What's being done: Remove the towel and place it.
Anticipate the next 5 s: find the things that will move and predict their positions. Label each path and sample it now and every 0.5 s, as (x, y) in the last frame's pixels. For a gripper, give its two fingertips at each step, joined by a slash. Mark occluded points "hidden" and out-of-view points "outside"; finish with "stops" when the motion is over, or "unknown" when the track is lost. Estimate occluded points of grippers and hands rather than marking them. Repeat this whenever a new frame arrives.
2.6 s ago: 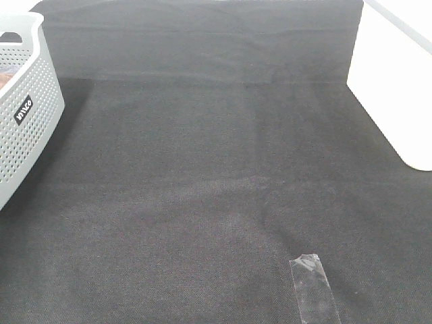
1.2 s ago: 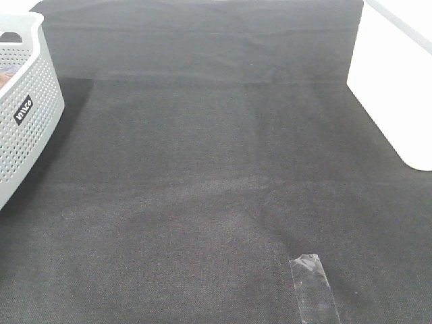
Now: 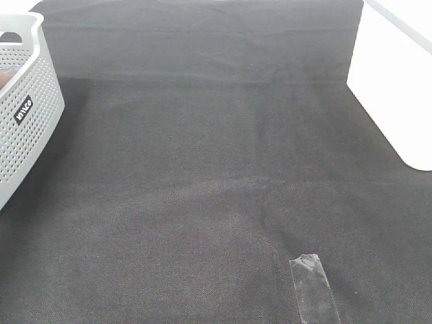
brown towel: (3, 79) (4, 54) (75, 53) (122, 77) (126, 73) (136, 76) (145, 79) (162, 82) (193, 83) (226, 84) (237, 77)
right gripper: outside outside (358, 133)/(396, 77) (284, 91)/(309, 52) (212, 113)/(232, 75) (206, 116)/(219, 91) (199, 119)/(206, 107) (210, 111)/(212, 107) (256, 80)/(258, 76) (280, 63)/(282, 59) outside

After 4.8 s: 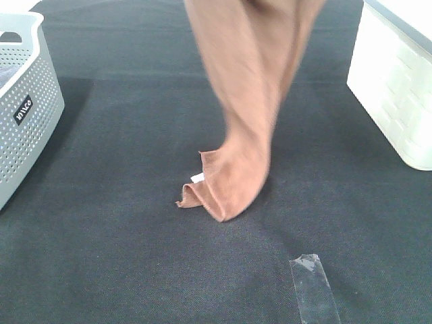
brown towel: (248, 84) (219, 65) (214, 52) (220, 49) (223, 49) (221, 50) (224, 50) (231, 54) (233, 63) (223, 81) (222, 146)
right gripper: outside outside outside outside outside outside outside outside outside (409, 54)/(413, 51) (408, 138)/(412, 135)

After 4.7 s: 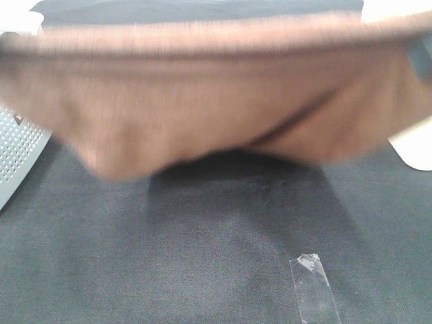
brown towel: (216, 91) (226, 189) (228, 209) (231, 223) (233, 229) stops
left gripper: outside (5, 227)/(9, 224) (15, 290)/(19, 287) outside outside outside outside outside outside outside (153, 292)/(164, 285)
right gripper: (409, 54)/(413, 51) (406, 203)/(410, 200) (385, 243)/(389, 246) outside outside outside outside outside outside outside (355, 244)/(368, 248)

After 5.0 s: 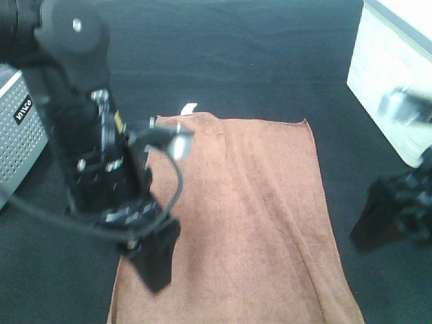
left gripper: (153, 292)/(164, 285) (103, 190)/(144, 200) (76, 134)/(124, 142) (95, 123)/(136, 124) (124, 125)/(159, 124) (139, 125)/(172, 123) (153, 127)/(185, 124) (163, 129)/(188, 127) (169, 133)/(182, 131) (171, 132)/(175, 130) (158, 114)/(161, 113)
right gripper: (355, 244)/(368, 248) (389, 160)/(415, 166) (364, 114)/(404, 119) (322, 104)/(364, 109) (307, 116)/(343, 123) (302, 127)/(336, 133) (300, 128)/(335, 135) (298, 129)/(325, 134) (296, 131)/(309, 133) (295, 128)/(298, 128) (300, 108)/(302, 108)

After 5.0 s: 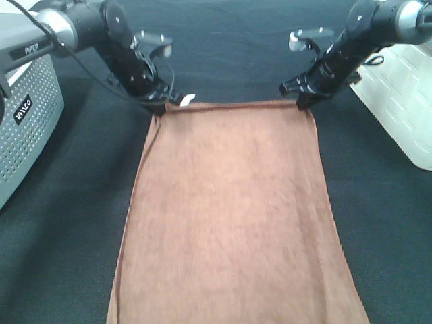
brown towel: (233, 223) (233, 207) (233, 203) (232, 207) (231, 209) (231, 210) stops
left gripper: (158, 114)/(161, 113) (154, 80)/(157, 80) (156, 74)/(159, 74) (160, 81)/(163, 81) (164, 89)/(167, 89) (164, 96)/(168, 96) (161, 93)/(165, 92) (159, 97)/(163, 96) (153, 98)/(160, 97) (151, 76)/(160, 74) (156, 79)/(163, 77)
right gripper: (300, 108)/(302, 108) (302, 73)/(304, 73) (301, 66)/(304, 66) (299, 74)/(301, 74) (297, 79)/(300, 79) (296, 77)/(299, 77) (293, 77)/(297, 78) (290, 79)/(295, 80) stops

